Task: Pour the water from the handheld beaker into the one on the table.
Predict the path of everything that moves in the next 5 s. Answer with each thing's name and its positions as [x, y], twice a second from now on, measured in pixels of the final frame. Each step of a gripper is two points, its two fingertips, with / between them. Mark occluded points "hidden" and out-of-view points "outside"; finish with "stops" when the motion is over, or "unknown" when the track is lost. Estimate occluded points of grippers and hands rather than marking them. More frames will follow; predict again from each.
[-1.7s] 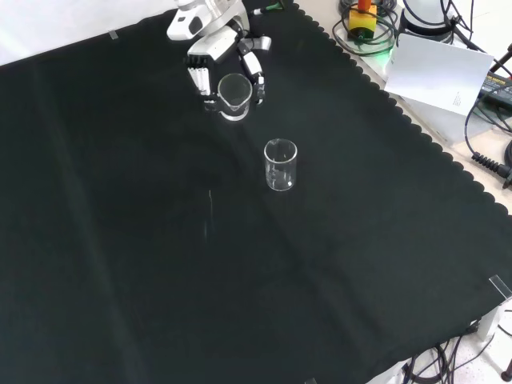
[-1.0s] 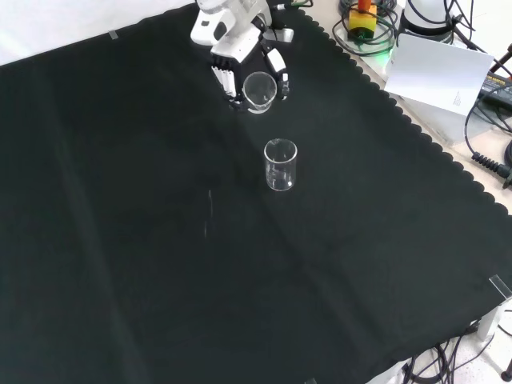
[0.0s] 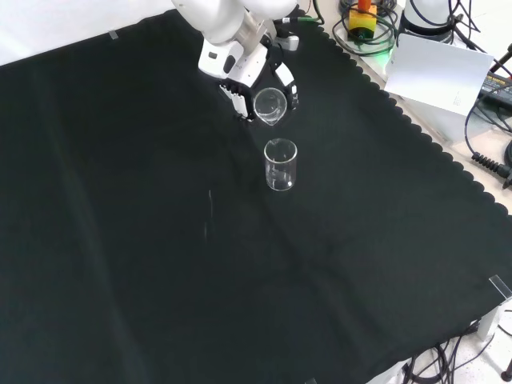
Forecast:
clear glass beaker: [270, 106] [273, 111] [275, 115] [275, 115] [276, 116] [277, 116] [278, 117] [280, 117] stops
white and black robot gripper: [250, 119]/[293, 106] [253, 125]/[296, 110] [255, 129]/[298, 113] [256, 130]/[298, 113] [257, 131]/[299, 113] [258, 133]/[300, 114] [259, 134]/[301, 116] [261, 136]/[304, 116] stops

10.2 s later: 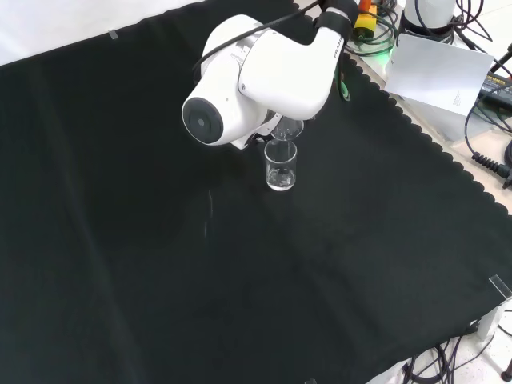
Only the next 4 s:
clear glass beaker: [286, 118] [286, 119] [285, 119] [282, 119] [279, 119] [276, 117] [274, 111] stops
white and black robot gripper: [267, 140]/[310, 121] [267, 141]/[310, 122] [266, 141]/[309, 121] [263, 139]/[306, 119] [260, 136]/[302, 117] [257, 133]/[299, 113] [254, 127]/[297, 108] stops

